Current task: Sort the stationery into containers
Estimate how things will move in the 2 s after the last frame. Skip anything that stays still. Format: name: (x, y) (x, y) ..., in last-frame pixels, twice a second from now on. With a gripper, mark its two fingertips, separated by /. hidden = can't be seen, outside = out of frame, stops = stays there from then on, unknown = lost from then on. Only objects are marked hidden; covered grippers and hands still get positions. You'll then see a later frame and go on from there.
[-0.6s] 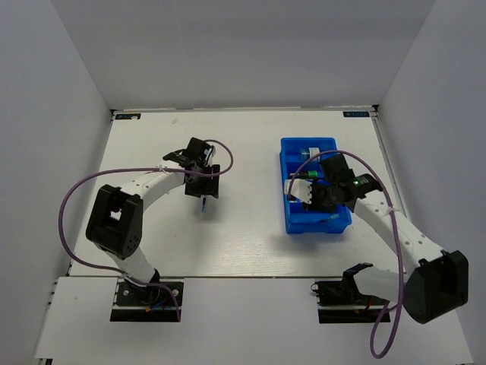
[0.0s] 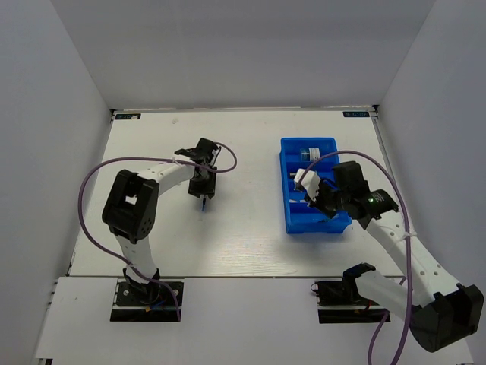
blue and white pen: (205, 195) (205, 195) (239, 198) (308, 199) (314, 202)
robot's left gripper: (200, 196)/(210, 197) (204, 199)/(205, 199) (242, 189)/(243, 189) (316, 195)/(317, 196) (311, 199)/(319, 208)
robot's right gripper: (312, 205)/(312, 205) (314, 208)/(314, 208) (340, 191)/(340, 191) (369, 190)/(369, 190) (373, 190)/(373, 190)

